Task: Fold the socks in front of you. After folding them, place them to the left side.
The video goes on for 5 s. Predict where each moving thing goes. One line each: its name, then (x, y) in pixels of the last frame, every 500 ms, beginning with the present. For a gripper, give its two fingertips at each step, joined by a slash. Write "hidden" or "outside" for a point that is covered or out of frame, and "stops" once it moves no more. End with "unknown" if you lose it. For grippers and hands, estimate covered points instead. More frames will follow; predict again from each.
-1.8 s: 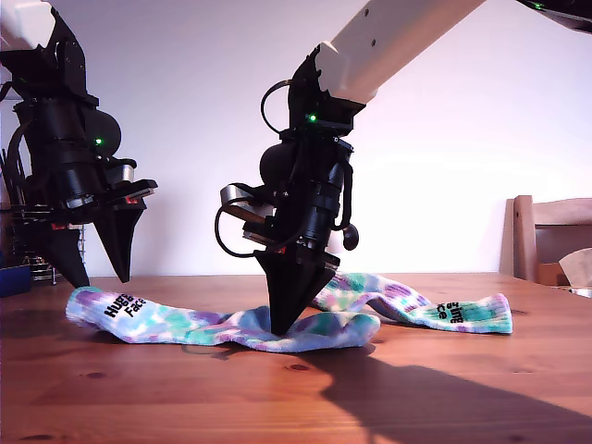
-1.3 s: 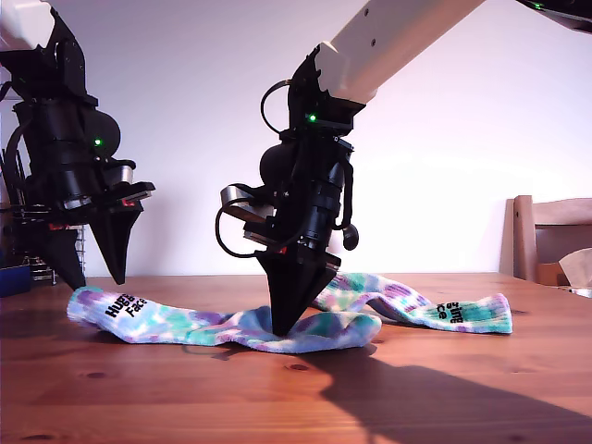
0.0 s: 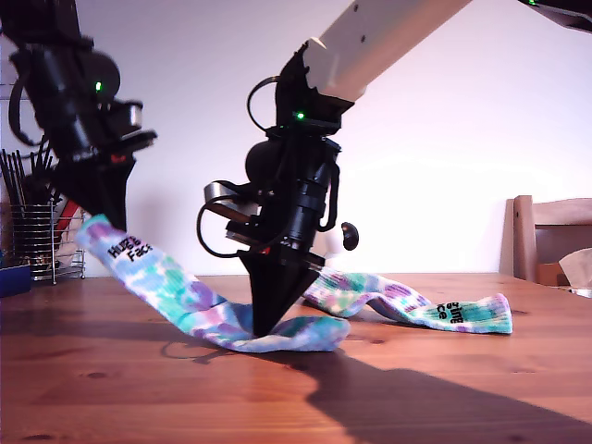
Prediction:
tie-dye sock: (209, 309) (205, 315) (204, 314) (197, 308) (155, 304) (158, 310) (161, 290) (159, 290) (149, 291) (136, 285) (136, 285)
robot's left gripper: (124, 235)/(125, 235) (160, 236)/(161, 235) (158, 228)/(159, 227) (114, 230)/(116, 230) (82, 231)/(83, 231) (106, 228)/(107, 228) (106, 196)/(107, 195) (104, 196)/(105, 196) (93, 197)/(95, 197) (88, 191)/(89, 191) (89, 191)/(90, 191)
robot's right gripper: (257, 339)/(257, 339) (224, 339)/(225, 339) (236, 344)/(236, 344) (253, 344)/(254, 345) (271, 342)/(271, 342) (225, 336)/(226, 336) (227, 345)/(228, 345) (247, 345)/(248, 345) (203, 345)/(204, 345) (230, 338)/(231, 338) (240, 322)/(241, 322)

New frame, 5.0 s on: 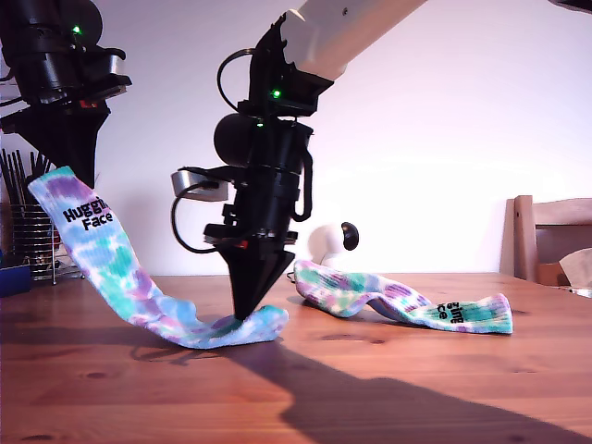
tie-dye sock: (136, 285) (124, 285) (107, 284) (103, 282) (120, 280) (169, 277) (182, 291) (192, 303) (198, 311) (205, 319) (209, 322)
robot's left gripper: (89, 191)/(90, 191) (80, 192)/(81, 192) (78, 191)/(80, 191) (85, 190)/(86, 190) (130, 186)/(131, 186) (187, 178)/(188, 177) (219, 215)/(220, 215) (230, 253)/(231, 252) (238, 275)/(239, 275) (246, 302)/(247, 302) (251, 294)/(265, 287)
robot's right gripper: (240, 322)/(241, 322) (236, 338)/(237, 337) (171, 332)/(172, 331) (190, 324)/(190, 324) (281, 296)/(282, 296) (354, 290)/(354, 290) (359, 272)/(360, 272) (367, 270)/(367, 270) (370, 268)/(370, 268) (366, 267)/(367, 268) (364, 266)/(364, 266)

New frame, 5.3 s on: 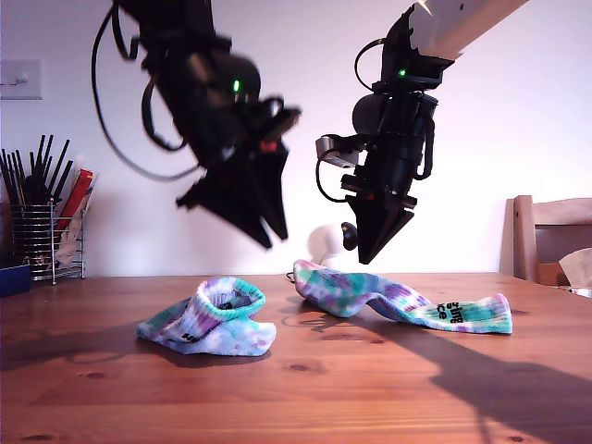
tie-dye sock: (210, 321) (210, 321) (213, 320) (222, 321) (229, 321) (225, 320) (220, 320) (220, 326) stops
robot's left gripper: (275, 243)/(284, 237) (200, 258)/(201, 257) (186, 336)/(187, 336) (207, 325)/(208, 325) (207, 324)/(208, 324) (180, 321)/(180, 321) (203, 327)/(204, 327) (203, 324)/(203, 323) (205, 320)/(206, 320) (211, 316)/(212, 316) (223, 308)/(224, 307)
robot's right gripper: (363, 266)/(363, 266) (328, 260)/(329, 261) (260, 255)/(260, 255) (233, 252)/(234, 252) (248, 274)/(248, 274) (230, 274)/(231, 274) (213, 279)/(213, 279) (223, 331)/(224, 332) (219, 349)/(220, 349) (202, 308)/(202, 308) (224, 265)/(225, 265)

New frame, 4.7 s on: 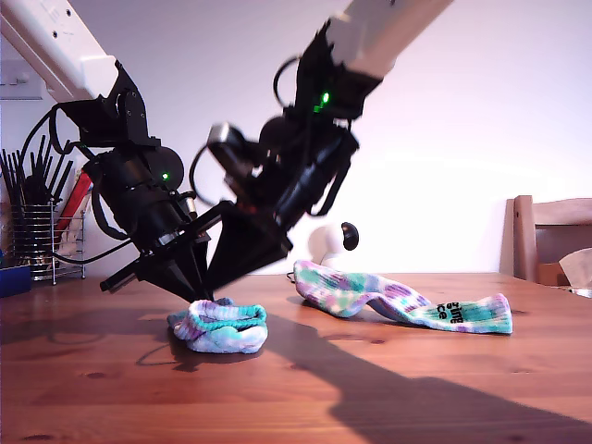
tie-dye sock: (219, 327) (220, 327) (211, 328) (154, 330) (56, 330) (65, 328) stops
robot's left gripper: (216, 313)/(216, 313) (232, 312)/(232, 311) (217, 338)/(217, 338) (153, 346)/(154, 346) (52, 345)/(52, 345) (87, 309)/(88, 309) (210, 209)/(211, 208) (256, 197)/(269, 187) (266, 222)/(279, 211) (277, 234)/(290, 224) (284, 243)/(299, 230)
robot's right gripper: (202, 283)/(203, 283) (264, 244)/(264, 244) (322, 201)/(322, 202) (325, 202)/(326, 202) (339, 202)/(339, 202) (345, 203)/(345, 203) (344, 202)/(344, 203) (367, 219)/(376, 221) (366, 244)/(379, 246) (367, 258)/(382, 258) (368, 257)/(382, 257)

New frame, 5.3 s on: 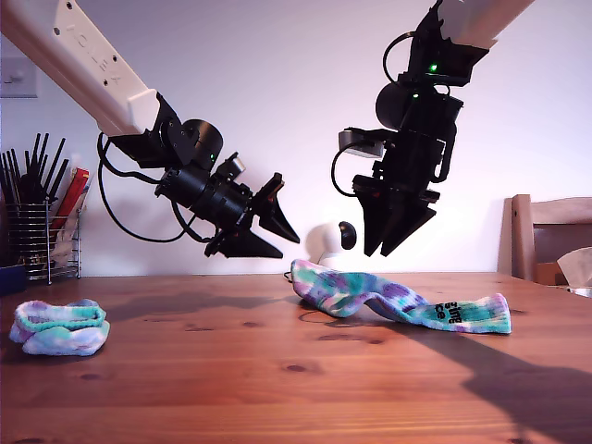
tie-dye sock: (396, 300) (396, 300) (396, 300) (393, 301) (379, 311) (364, 323) (351, 328) (351, 329) (344, 327) (331, 323) (322, 324)
robot's left gripper: (285, 255)/(301, 241) (288, 249)/(303, 234) (291, 232)/(306, 216) (287, 237)/(302, 221) (271, 251)/(287, 237) (264, 260)/(280, 245) (264, 268)/(280, 254) (275, 291)/(289, 279) (277, 288)/(278, 287) (242, 298)/(243, 297) (238, 287)/(239, 287)
robot's right gripper: (368, 258)/(382, 258) (401, 263)/(417, 263) (373, 287)/(389, 289) (376, 292)/(380, 292) (346, 301)/(346, 301) (329, 303)/(330, 303) (309, 302)/(310, 303) (308, 302)/(309, 303) (309, 303)/(310, 304) (332, 303)/(336, 304) (293, 304)/(294, 304)

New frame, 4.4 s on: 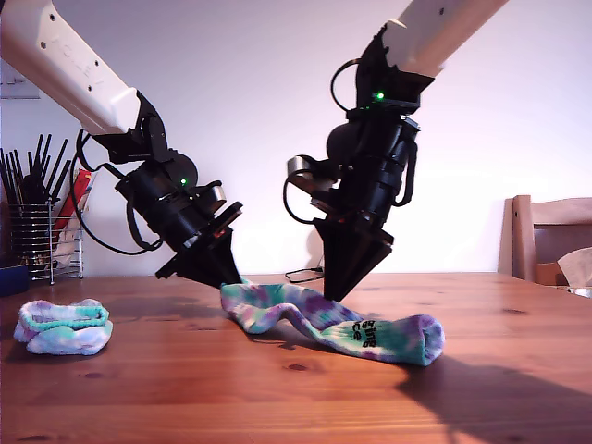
tie-dye sock: (333, 323) (324, 324) (315, 324) (303, 322) (296, 321) (290, 319) (274, 319) (256, 319) (254, 308) (253, 298) (252, 293)
robot's left gripper: (247, 296)/(248, 295) (240, 286)/(241, 286) (229, 296)/(230, 295) (225, 276)/(226, 275) (215, 275)/(216, 274) (214, 275)/(216, 274) (217, 210)/(219, 209) (238, 209)/(239, 209) (233, 188)/(234, 187) stops
robot's right gripper: (326, 303)/(331, 305) (303, 303)/(304, 303) (279, 303)/(280, 303) (282, 314)/(282, 314) (277, 319)/(278, 319) (284, 344)/(284, 344) (248, 352)/(248, 352) (225, 357)/(226, 357) (243, 343)/(244, 343) (246, 331)/(247, 330) (260, 300)/(260, 300)

